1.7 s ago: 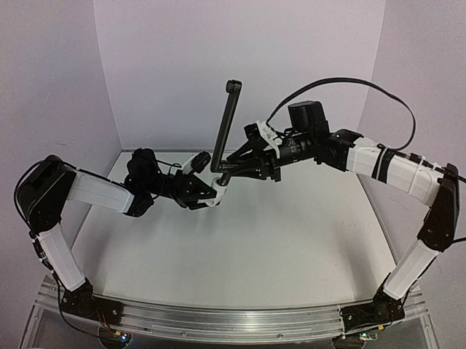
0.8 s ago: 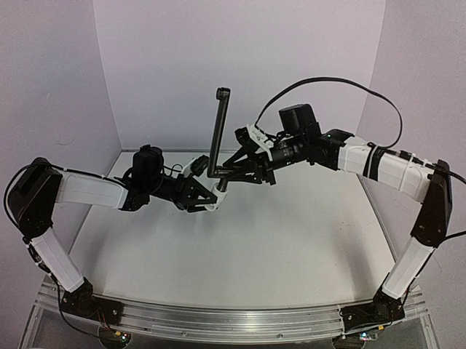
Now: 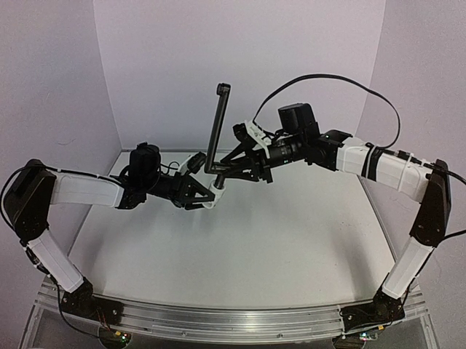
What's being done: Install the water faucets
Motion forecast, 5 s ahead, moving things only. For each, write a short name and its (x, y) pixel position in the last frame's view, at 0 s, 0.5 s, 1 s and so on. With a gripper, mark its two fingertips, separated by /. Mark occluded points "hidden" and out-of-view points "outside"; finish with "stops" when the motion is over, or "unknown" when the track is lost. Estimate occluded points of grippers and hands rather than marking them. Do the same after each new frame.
dark metal faucet: (217, 139) (216, 138) (215, 137) (212, 137) (209, 137) (207, 139) (206, 141) (205, 143) (205, 145) stops
white pipe elbow fitting: (213, 196) (212, 195) (209, 193) (205, 190) (201, 188) (196, 188) (192, 188) (189, 188) (185, 187) (182, 185) (180, 184)
left gripper: (215, 198)/(210, 192) (214, 196)/(209, 191) (212, 194)/(208, 189) (209, 191)/(206, 187) (207, 189)/(203, 185) (203, 189)/(199, 185) (199, 190)/(196, 185) (195, 190)/(193, 186) (192, 190)/(190, 186) (189, 190)/(187, 185) (188, 190)/(184, 185)
right gripper: (222, 174)/(221, 161) (220, 172)/(219, 159) (216, 170)/(217, 158) (212, 167)/(214, 157) (207, 165)/(210, 156) (203, 165)/(206, 157) (199, 166)/(203, 159) (195, 167)/(200, 160) (193, 167)/(197, 161) stops

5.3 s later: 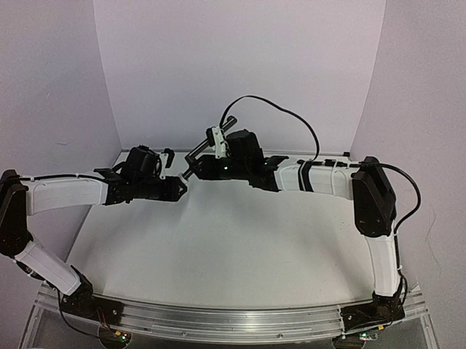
dark metal faucet: (206, 149) (208, 150) (211, 152) (215, 154) (218, 155) (224, 158) (228, 164) (232, 170) (238, 190) (241, 209) (240, 209)
white pipe elbow fitting: (179, 183) (179, 180) (180, 176) (182, 172) (185, 169) (189, 169) (195, 172) (199, 175) (201, 186) (203, 200) (201, 201)
left gripper: (187, 190)/(183, 185) (186, 187)/(180, 181) (186, 182)/(178, 176) (188, 179)/(179, 172) (190, 177)/(181, 169) (194, 177)/(185, 168) (200, 180)/(191, 170) (204, 183)/(194, 173) (206, 195)/(197, 183) (208, 207)/(199, 196) (206, 208)/(197, 196)
right gripper: (190, 167)/(194, 162) (191, 164)/(195, 161) (194, 160)/(197, 161) (197, 158)/(201, 162) (201, 156)/(205, 164) (205, 158)/(208, 166) (210, 161)/(215, 169) (214, 164)/(218, 173) (217, 154)/(223, 174) (223, 141)/(228, 163) (226, 193)/(228, 184)

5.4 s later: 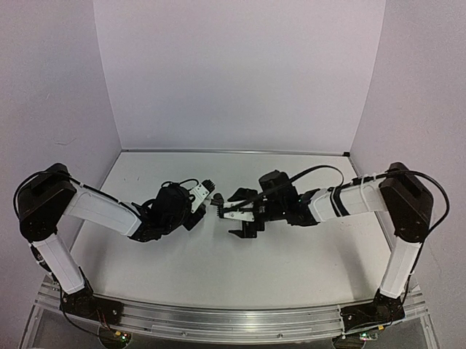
dark metal faucet: (239, 209) (237, 210) (239, 207) (250, 201) (254, 199) (249, 199) (249, 198) (246, 196) (234, 188) (229, 187) (224, 187)
white pipe elbow fitting: (200, 201) (199, 202) (199, 200) (204, 191) (204, 187) (199, 184) (203, 182) (203, 185) (197, 177) (191, 175) (184, 172)
left gripper: (205, 208)/(197, 196) (204, 209)/(195, 197) (204, 207)/(195, 195) (208, 197)/(200, 186) (208, 193)/(200, 182) (206, 189)/(197, 179) (198, 165)/(192, 177) (188, 157)/(180, 184) (191, 170)/(187, 198) (191, 167)/(188, 189) (191, 164)/(187, 179)
right gripper: (228, 231)/(227, 200) (225, 229)/(226, 202) (225, 219)/(226, 205) (234, 206)/(237, 195) (236, 201)/(239, 192) (230, 200)/(233, 191) (230, 200)/(234, 191) (230, 205)/(231, 193) (223, 204)/(224, 189) (217, 204)/(218, 189) (212, 203)/(213, 188)

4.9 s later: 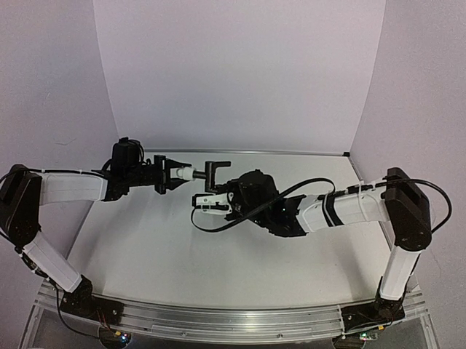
dark metal faucet: (224, 187) (225, 186) (228, 186) (231, 185) (237, 188) (245, 193) (233, 188) (232, 187) (231, 188) (239, 181) (238, 184)
white pipe elbow fitting: (185, 173) (183, 167) (184, 161) (185, 154) (194, 157) (204, 169) (190, 180) (190, 175) (186, 167) (190, 156) (188, 154)
left gripper: (191, 165)/(189, 180) (191, 159)/(185, 172) (192, 155)/(186, 163) (193, 151)/(188, 155) (192, 145)/(187, 150) (189, 135)/(179, 154) (196, 149)/(184, 179) (197, 155)/(188, 180) (196, 158)/(192, 170) (201, 152)/(196, 156) (197, 155)/(194, 151)
right gripper: (213, 204)/(213, 188) (210, 197)/(212, 184) (211, 190)/(214, 180) (212, 183)/(216, 175) (218, 186)/(223, 178) (227, 198)/(230, 187) (221, 202)/(223, 189) (218, 198)/(220, 185) (211, 191)/(216, 181) (218, 179)/(222, 172) (217, 181)/(221, 173)

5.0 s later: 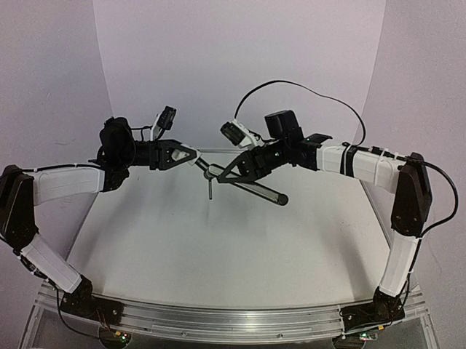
dark metal faucet: (238, 183) (235, 191) (242, 192) (242, 193) (242, 193) (240, 192) (241, 195) (245, 189) (242, 188) (250, 187) (247, 187)
white pipe elbow fitting: (188, 154) (186, 158) (199, 166) (200, 180) (200, 180) (199, 177) (202, 174) (205, 158) (202, 156) (211, 157) (206, 159)
left gripper: (197, 155)/(194, 151) (199, 152)/(197, 147) (198, 148)/(189, 160) (199, 151)/(190, 176) (201, 159)/(193, 181) (206, 169)/(200, 184) (208, 170)/(202, 181) (210, 158)/(205, 167) (207, 150)/(200, 162) (207, 145)/(197, 162) (211, 148)/(202, 164)
right gripper: (217, 180)/(221, 172) (214, 192)/(218, 183) (225, 196)/(227, 186) (226, 203)/(227, 190) (225, 202)/(226, 189) (223, 200)/(225, 188) (221, 200)/(225, 189) (223, 188)/(228, 180) (221, 189)/(225, 180) (230, 190)/(234, 180) (226, 190)/(230, 180)

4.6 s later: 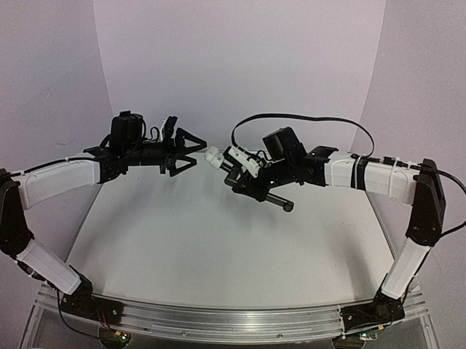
dark metal faucet: (252, 187) (245, 187) (245, 190) (241, 190) (242, 189) (245, 188) (246, 189) (248, 192) (251, 196) (250, 196) (240, 200)
white pipe elbow fitting: (214, 157) (204, 160) (200, 160) (194, 156) (196, 163) (201, 173) (204, 178) (201, 178) (203, 176) (202, 167) (197, 170)
left gripper: (207, 145)/(197, 162) (213, 149)/(203, 165) (210, 155)/(205, 162) (206, 155)/(203, 152) (204, 155)/(200, 159) (203, 156)/(195, 172) (204, 160)/(195, 180) (208, 166)/(199, 180) (214, 170)/(206, 176) (211, 168)/(208, 160) (216, 168)/(209, 153)
right gripper: (232, 190)/(236, 180) (224, 190)/(229, 180) (223, 192)/(227, 182) (220, 191)/(225, 182) (224, 195)/(228, 184) (230, 200)/(233, 187) (233, 202)/(235, 189) (230, 201)/(233, 189) (231, 201)/(235, 191) (231, 201)/(234, 190) (222, 207)/(226, 196)

